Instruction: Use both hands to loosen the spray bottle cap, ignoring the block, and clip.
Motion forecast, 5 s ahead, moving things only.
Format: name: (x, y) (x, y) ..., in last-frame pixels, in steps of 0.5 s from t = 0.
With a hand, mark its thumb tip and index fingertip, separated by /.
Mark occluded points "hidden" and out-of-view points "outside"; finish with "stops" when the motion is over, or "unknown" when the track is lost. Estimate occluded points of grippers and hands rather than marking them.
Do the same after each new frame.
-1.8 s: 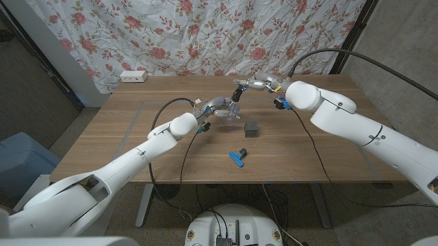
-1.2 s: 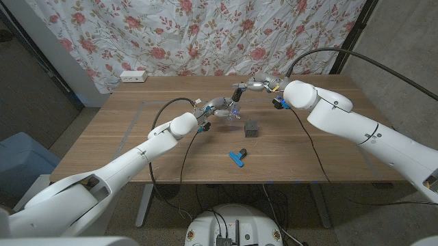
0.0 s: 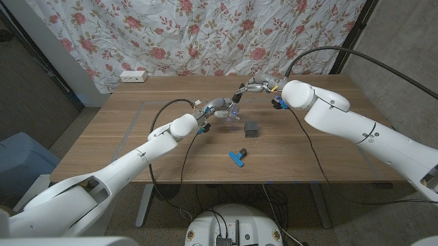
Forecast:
right robot hand: (240, 90)/(235, 93) (242, 90)/(237, 93) (242, 90)/(239, 93) (243, 90)/(241, 91) (244, 91)/(242, 85) (243, 90)/(240, 84) (242, 90)/(237, 83) (241, 89)/(235, 83) stops

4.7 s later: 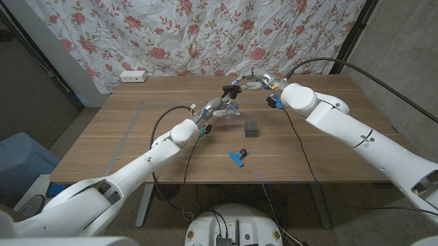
right robot hand: (240, 88)/(232, 83) (240, 87)/(232, 81) (240, 87)/(232, 80) (239, 87)/(232, 76) (238, 87)/(230, 75) (238, 88)/(230, 74) (239, 88)/(232, 74) (239, 89)/(232, 75) (238, 90)/(232, 77) (239, 92)/(233, 79) (240, 94)/(234, 80)

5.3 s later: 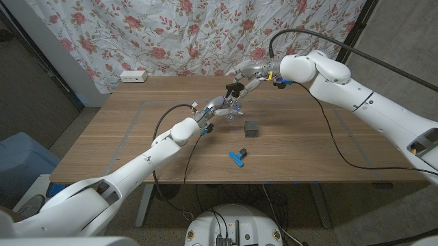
black spray cap with tube: (235, 90) (235, 90) (234, 91) (234, 91) (234, 90) (233, 90) (233, 90) (234, 90) (234, 88) (235, 85) (237, 82)
right robot hand: (241, 95)/(234, 81) (241, 96)/(234, 82) (240, 97)/(234, 83) (238, 97)/(234, 82) (237, 96)/(234, 82) (236, 96)/(234, 81) (236, 95)/(234, 81) (236, 95)/(235, 80) (236, 94)/(236, 79) (236, 92)/(237, 76) (238, 88)/(238, 72)

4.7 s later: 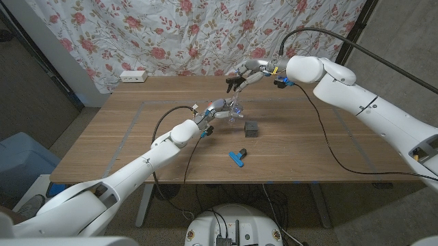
clear plastic bottle: (233, 111) (233, 111) (233, 111) (231, 111) (231, 111) (231, 110) (231, 110) (229, 110) (226, 109) (222, 109) (220, 111)
black spray cap with tube: (236, 84) (238, 80) (241, 74) (243, 70) (246, 66) (249, 61) (253, 58) (258, 56) (263, 56) (268, 59) (269, 63)
left robot hand: (243, 116)/(240, 106) (243, 115)/(240, 106) (242, 115)/(240, 106) (241, 115)/(239, 105) (241, 115)/(239, 105) (240, 115)/(238, 105) (240, 115)/(238, 105) (239, 114)/(236, 104) (236, 113)/(233, 103) (233, 113)/(230, 103) (230, 115)/(228, 104)
right robot hand: (237, 91)/(237, 74) (239, 87)/(239, 70) (242, 81)/(242, 65) (245, 77)/(244, 61) (247, 73)/(247, 56) (249, 69)/(250, 52) (253, 65)/(254, 48) (258, 63)/(259, 46) (263, 63)/(264, 46) (267, 66)/(268, 49) (269, 70)/(271, 54)

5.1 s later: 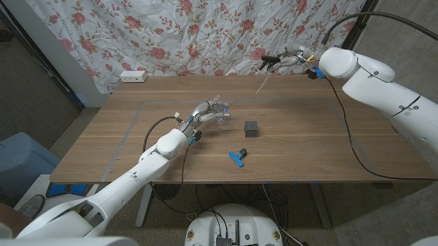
clear plastic bottle: (219, 111) (219, 116) (218, 119) (217, 120) (217, 122) stops
black spray cap with tube: (270, 64) (272, 67) (274, 70) (275, 72) (276, 73) stops
left robot hand: (229, 115)/(227, 105) (228, 118)/(226, 108) (227, 121)/(226, 111) (227, 123)/(226, 112) (227, 125)/(226, 113) (227, 126)/(226, 113) (226, 127)/(226, 113) (226, 128)/(225, 113) (226, 128)/(224, 112) stops
right robot hand: (269, 70)/(272, 55) (270, 73)/(275, 59) (271, 76)/(277, 63) (273, 78)/(280, 65) (273, 80)/(281, 67) (274, 81)/(282, 68) stops

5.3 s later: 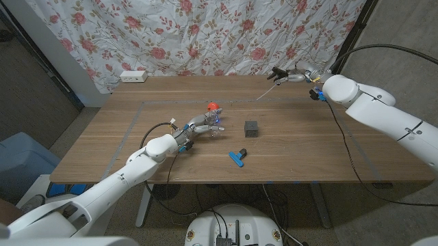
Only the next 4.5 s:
black spray cap with tube: (279, 75) (279, 76) (279, 76) (281, 78) (281, 81) (281, 85) (279, 89) (277, 93) (274, 96) (274, 98)
left robot hand: (224, 129)/(222, 109) (224, 129)/(220, 109) (221, 129)/(218, 109) (217, 129)/(214, 108) (212, 127)/(209, 107) (208, 122)/(203, 104) (201, 116)/(197, 101) (194, 110)/(191, 99) (189, 107)/(185, 100) (185, 105)/(182, 98)
right robot hand: (275, 82)/(285, 70) (276, 83)/(285, 70) (276, 83)/(286, 71) (278, 84)/(287, 73) (277, 87)/(287, 76) (277, 90)/(286, 80) (276, 94)/(284, 84) (274, 98)/(282, 88) (271, 101)/(279, 92) (270, 103)/(278, 94)

